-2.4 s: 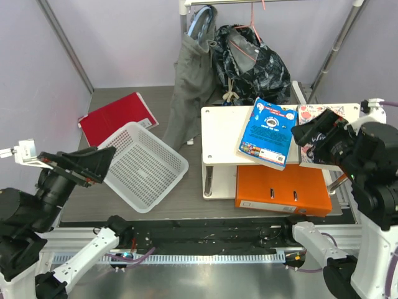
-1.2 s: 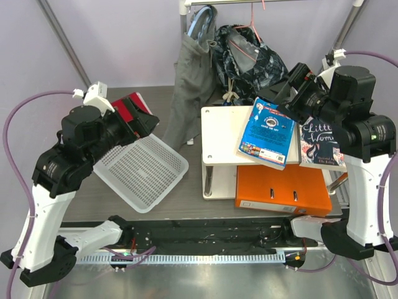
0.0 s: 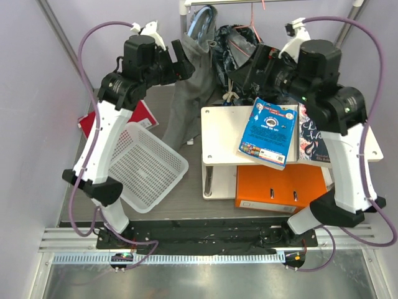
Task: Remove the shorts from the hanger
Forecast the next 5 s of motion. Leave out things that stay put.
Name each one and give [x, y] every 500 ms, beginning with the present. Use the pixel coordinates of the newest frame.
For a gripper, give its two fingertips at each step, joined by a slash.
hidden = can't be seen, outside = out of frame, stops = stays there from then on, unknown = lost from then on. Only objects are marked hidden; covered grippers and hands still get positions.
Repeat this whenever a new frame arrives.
grey shorts: [192, 84] [192, 84] [195, 86] [200, 81] [203, 76] [200, 75] [201, 73] [197, 88] [187, 99] [181, 114] [183, 121]
light blue hanger: [200, 26] [200, 26] [197, 26] [201, 25] [205, 25] [205, 23] [204, 22] [198, 38] [192, 54] [195, 68] [207, 77]
robot's left gripper: [172, 73]/[193, 68] [180, 63]/[192, 58] [195, 57]/[198, 57] [201, 49]/[203, 48] [207, 39]/[209, 37] [203, 30]/[205, 28] [202, 26]/[203, 24] [201, 38]/[202, 36] [191, 63]/[193, 61] [178, 81]/[180, 79] [188, 89]/[189, 88]
robot's right gripper: [231, 76]/[254, 79] [255, 92]/[280, 94] [259, 104]/[284, 105] [257, 103]/[283, 104] [255, 102]/[281, 104] [256, 102]/[281, 103] [256, 102]/[281, 104] [253, 103]/[277, 106] [242, 102]/[265, 105] [224, 95]/[246, 98] [209, 80]/[228, 83]

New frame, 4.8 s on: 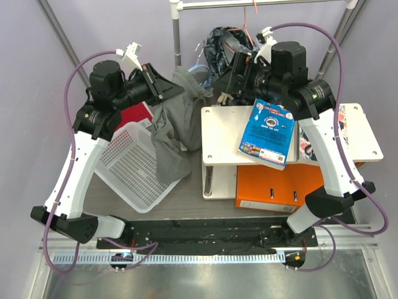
grey shorts: [178, 123] [185, 121] [186, 124] [185, 125] [186, 127] [184, 135] [180, 143] [178, 152] [179, 156] [180, 157] [180, 159]
light blue hanger: [198, 77] [214, 79] [218, 81] [218, 82] [219, 83] [215, 87] [207, 92] [199, 97] [195, 101] [193, 103] [191, 106]
robot's left gripper: [182, 89]/[183, 88] [189, 91]/[189, 90] [188, 95]/[188, 94] [188, 96]/[189, 95] [188, 96]/[189, 95] [173, 88]/[181, 81] [184, 62]/[192, 59] [197, 63]/[205, 61] [192, 67]/[198, 66] [186, 73]/[193, 73] [187, 79]/[192, 79]
robot's right gripper: [214, 86]/[234, 89] [213, 69]/[229, 71] [211, 56]/[225, 58] [209, 62]/[220, 62] [210, 61]/[210, 61] [205, 67]/[205, 67] [201, 71]/[201, 71] [192, 80]/[193, 79] [190, 84]/[190, 84] [189, 88]/[189, 87] [188, 92]/[188, 92]

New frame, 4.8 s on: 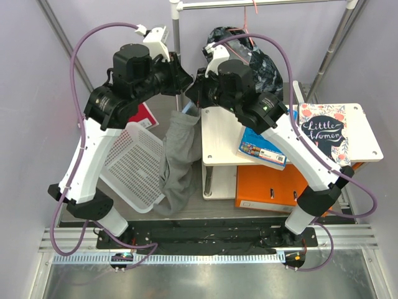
grey shorts: [180, 159] [180, 161] [182, 160] [175, 155] [173, 153] [175, 150] [183, 145] [187, 143] [192, 157] [191, 164] [174, 154]
light blue hanger: [192, 106] [189, 108] [185, 107] [177, 101] [178, 101] [185, 102] [187, 96] [188, 90] [193, 103] [175, 89] [137, 104]
robot's left gripper: [188, 78]/[192, 79] [189, 79]/[189, 79] [186, 81]/[186, 81] [168, 79]/[168, 79] [170, 83]/[170, 83] [176, 86]/[176, 86] [171, 94]/[171, 95] [160, 90]/[160, 90] [177, 70]/[177, 70] [148, 47]/[148, 47] [47, 78]/[47, 78]
robot's right gripper: [188, 93]/[188, 93] [186, 94]/[186, 94] [183, 94]/[198, 90] [203, 79]/[219, 79] [194, 76]/[210, 76] [202, 83]/[209, 84] [222, 78]/[222, 78] [222, 83]/[222, 83] [207, 88]/[207, 88] [190, 82]/[190, 82] [146, 54]/[146, 54]

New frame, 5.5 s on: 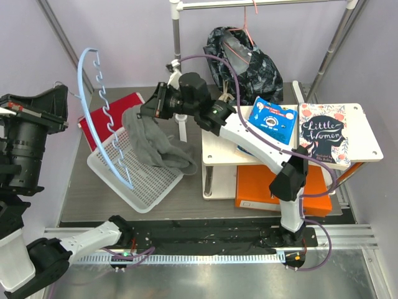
grey shorts: [158, 144] [152, 158] stops
light blue hanger: [101, 118] [137, 120] [159, 116] [187, 115] [190, 116] [188, 121] [188, 128] [188, 135] [191, 137] [201, 109] [229, 69]
robot's left gripper: [68, 83]/[68, 83] [111, 75]/[111, 75] [129, 70]/[129, 70] [166, 71]/[166, 71] [169, 69]/[169, 69] [172, 79]/[172, 79] [178, 89]/[178, 89] [183, 85]/[183, 86] [178, 71]/[179, 76] [97, 68]/[116, 62] [96, 75]/[117, 62]
robot's right gripper: [139, 111]/[140, 111] [159, 96]/[176, 99] [193, 76]/[209, 74] [224, 78]/[236, 74] [235, 73]/[248, 72] [243, 73]/[260, 64] [236, 95]/[238, 78] [234, 113]/[233, 102] [238, 118]/[237, 116] [245, 101]/[246, 99] [264, 78]/[266, 77]

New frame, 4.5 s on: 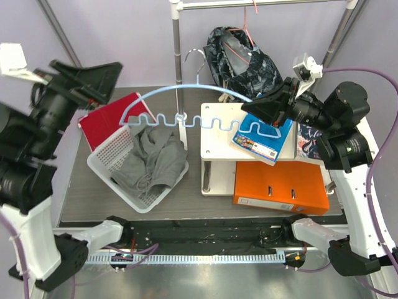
grey shorts: [151, 159] [151, 159] [151, 159] [151, 159] [151, 159] [151, 159] [151, 159] [151, 159] [151, 160] [149, 158] [142, 136]
light blue hanger: [199, 111] [229, 70] [230, 61] [229, 49] [214, 49] [194, 54] [188, 55] [185, 57] [185, 54] [184, 51] [183, 51]
robot's left gripper: [103, 66]/[122, 61] [95, 74]/[115, 62] [120, 84]/[140, 72] [130, 105]/[149, 94] [135, 118]/[152, 107] [127, 130]/[145, 120] [123, 140]/[143, 131] [144, 154]/[162, 145] [149, 156]/[169, 154] [157, 154]/[157, 154] [126, 124]/[127, 123]
robot's right gripper: [244, 104]/[245, 102] [263, 77]/[265, 77] [262, 67]/[264, 67] [252, 55]/[254, 55] [231, 53]/[234, 52] [208, 61]/[210, 60] [188, 71]/[206, 65] [218, 77]/[246, 71] [244, 94]/[270, 90] [247, 102]/[273, 98] [224, 106]/[249, 99]

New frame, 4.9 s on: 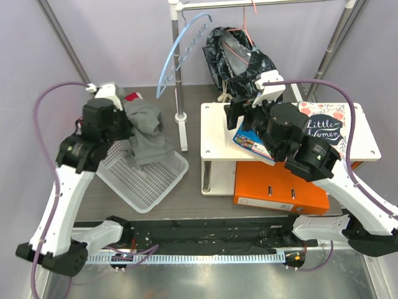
grey shorts: [144, 133] [130, 158] [143, 162] [139, 163] stops
dark patterned shorts: [243, 67] [243, 67] [243, 67] [243, 67] [243, 67] [243, 67] [243, 67] [243, 67] [239, 65] [236, 64] [236, 64]
robot's left gripper: [129, 124]/[129, 124] [127, 139]/[127, 139] [143, 142]/[144, 142] [129, 145]/[130, 145] [126, 163]/[129, 160] [112, 153]/[127, 136] [128, 140]/[146, 128] [123, 134]/[144, 128] [127, 129]/[148, 123] [138, 128]/[156, 122] [148, 128]/[165, 122]
robot's right gripper: [226, 106]/[250, 99] [216, 107]/[240, 99] [226, 104]/[250, 97] [227, 103]/[252, 97] [227, 99]/[253, 94] [218, 95]/[243, 90] [228, 67]/[252, 69] [264, 48]/[288, 52] [259, 69]/[270, 69] [251, 65]/[258, 65] [251, 68]/[256, 69]

